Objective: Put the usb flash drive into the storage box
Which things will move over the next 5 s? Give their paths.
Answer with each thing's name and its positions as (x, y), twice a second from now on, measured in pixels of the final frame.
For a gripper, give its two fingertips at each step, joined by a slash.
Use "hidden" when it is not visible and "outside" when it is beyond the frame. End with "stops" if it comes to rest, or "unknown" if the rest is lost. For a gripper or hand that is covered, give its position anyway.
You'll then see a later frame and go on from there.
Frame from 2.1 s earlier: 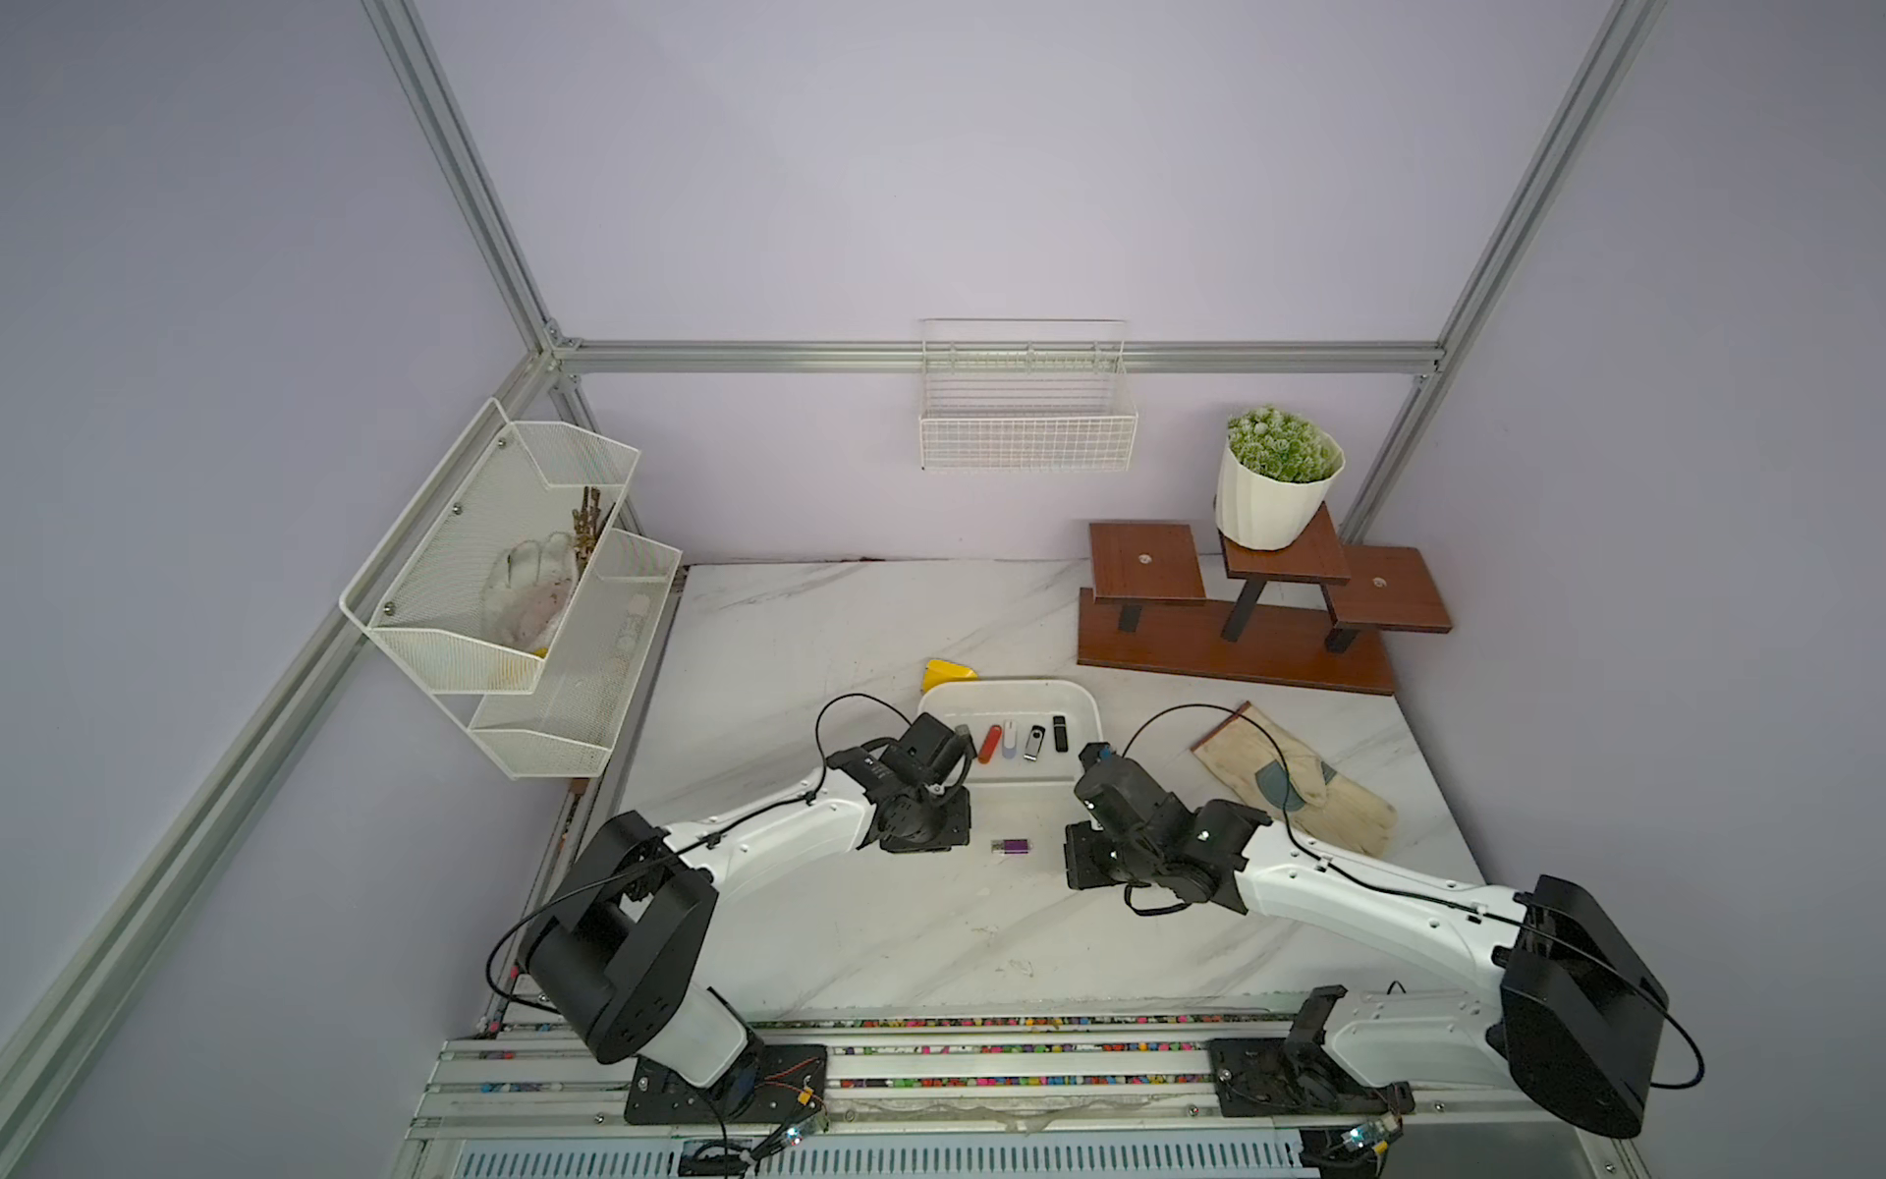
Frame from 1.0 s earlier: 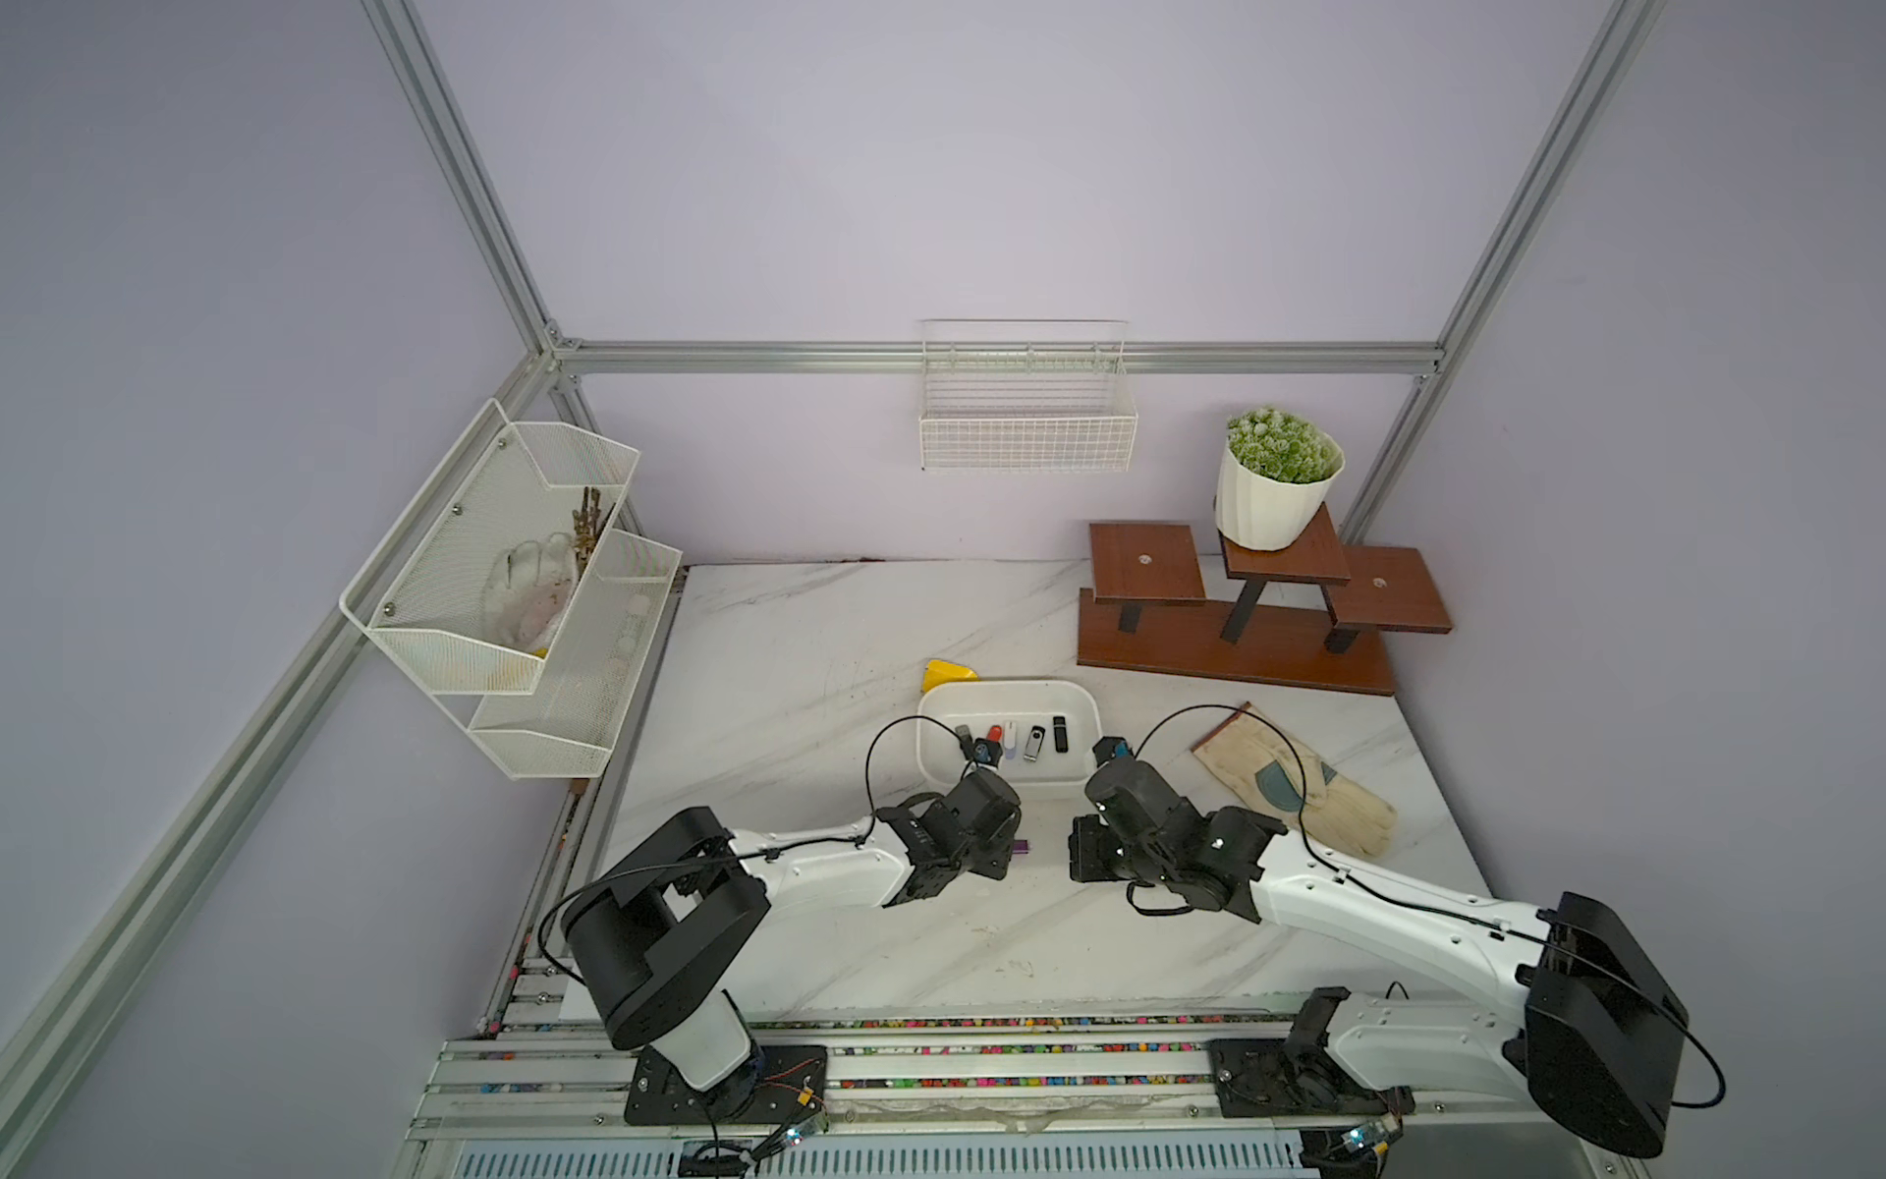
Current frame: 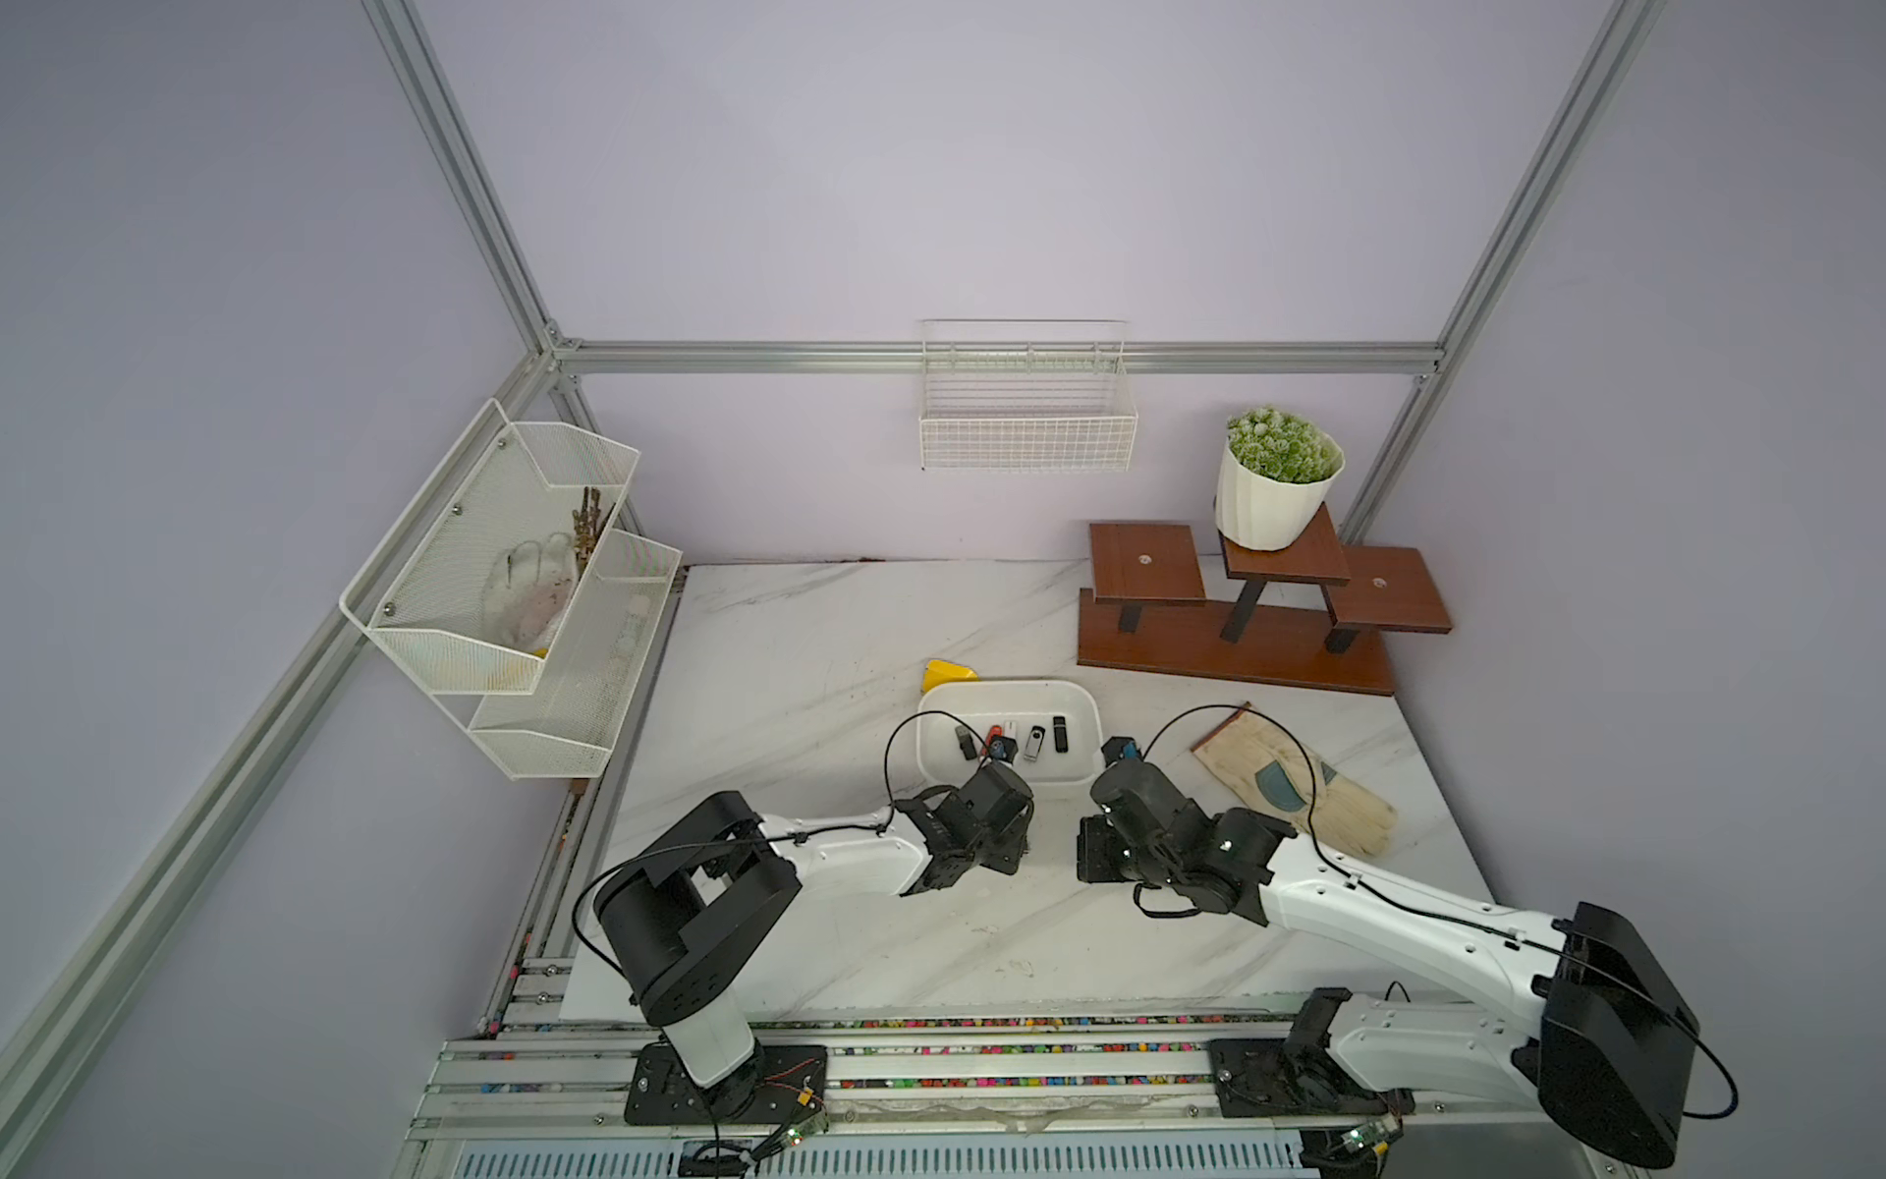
robot's left gripper: (1003, 826)/(1004, 826) (999, 837)/(1000, 837) (999, 850)/(1000, 851) (975, 820)/(1014, 833) (983, 825)/(1022, 838) (988, 842)/(1023, 854) (998, 843)/(1023, 852) (1004, 847)/(1014, 850) (982, 857)/(992, 860) (964, 793)/(974, 796) (957, 743)/(967, 746)
robot's right gripper: (1080, 843)/(1081, 843) (1081, 844)/(1081, 844) (1081, 845)/(1081, 845) (1083, 844)/(1083, 844) (1105, 830)/(1105, 830) (1109, 829)/(1109, 829) stops

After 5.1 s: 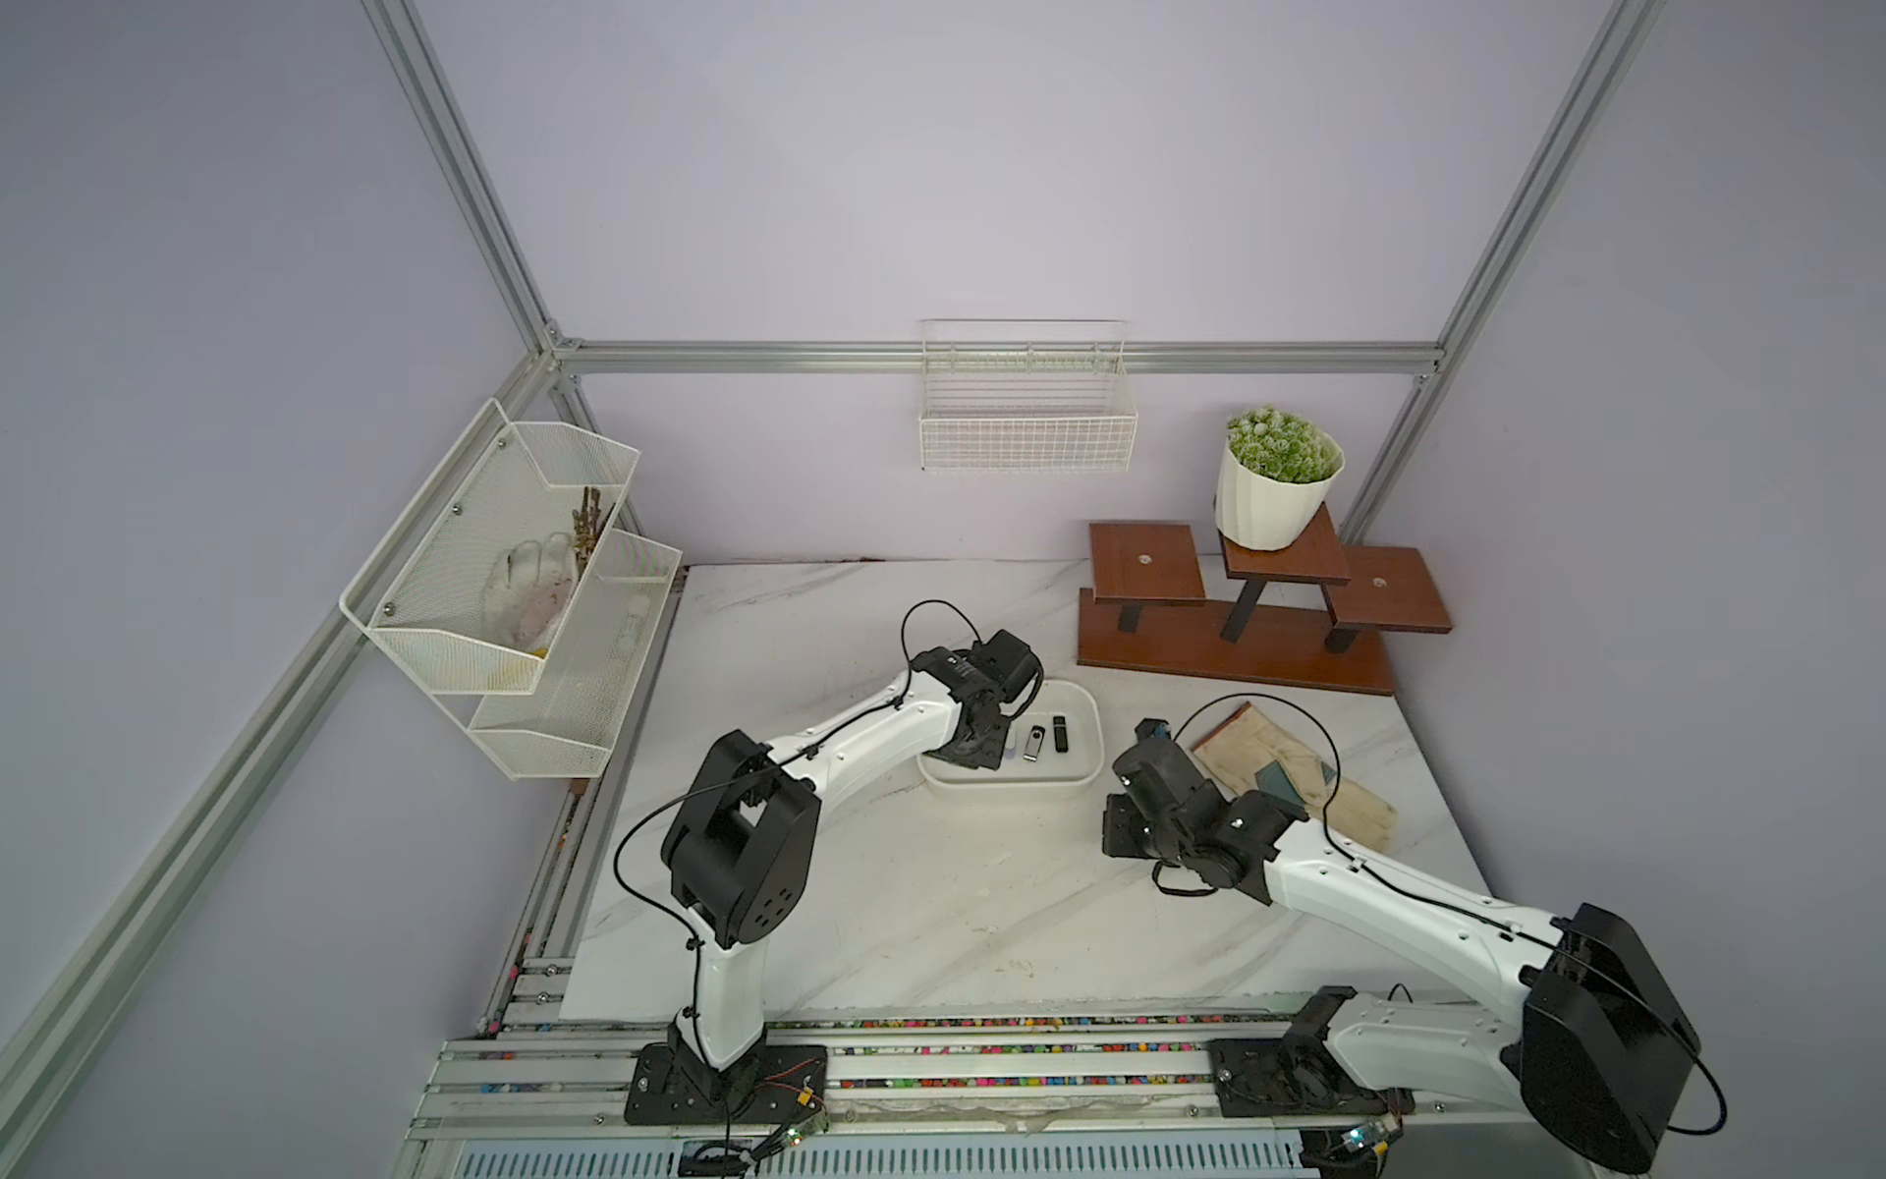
robot's left gripper: (957, 746)/(966, 748) (960, 745)/(969, 747) (946, 741)/(955, 742) (945, 748)/(954, 749) (939, 747)/(960, 750) (943, 724)/(966, 726) (856, 634)/(917, 633) (715, 757)/(792, 738) (697, 738)/(774, 725) (710, 731)/(783, 723) (709, 727)/(783, 717)
robot's right gripper: (1116, 819)/(1116, 819) (1117, 816)/(1117, 816) (1118, 816)/(1118, 816) (1120, 815)/(1120, 815) (1120, 814)/(1120, 814) (1120, 814)/(1121, 814) (1101, 754)/(1145, 756) (1135, 721)/(1208, 730) (1199, 707)/(1278, 724) (1255, 713)/(1333, 743) (1229, 717)/(1307, 739)

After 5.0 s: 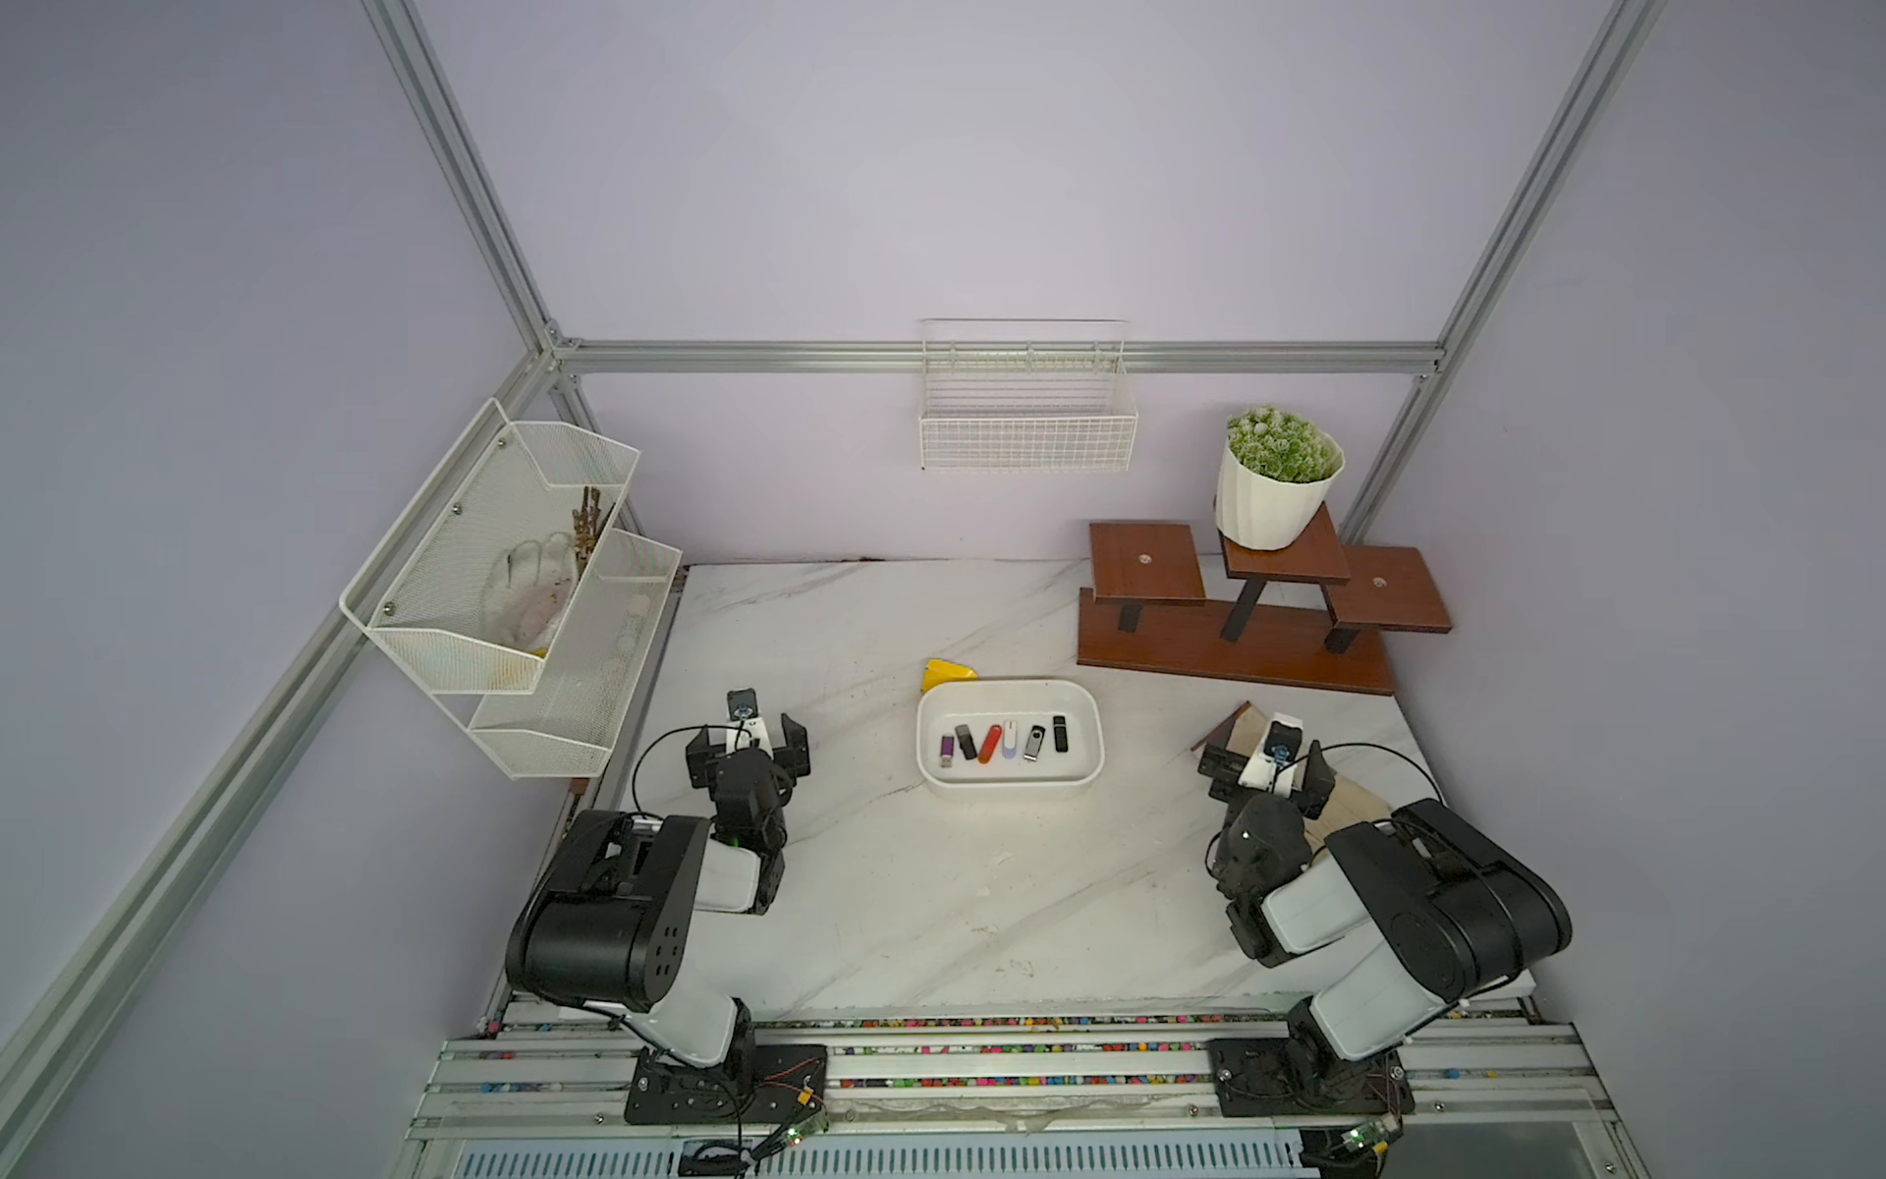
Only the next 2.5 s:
robot's right gripper: (1229, 718)/(1308, 740) (1219, 695)/(1297, 712) (1209, 696)/(1285, 705) stops

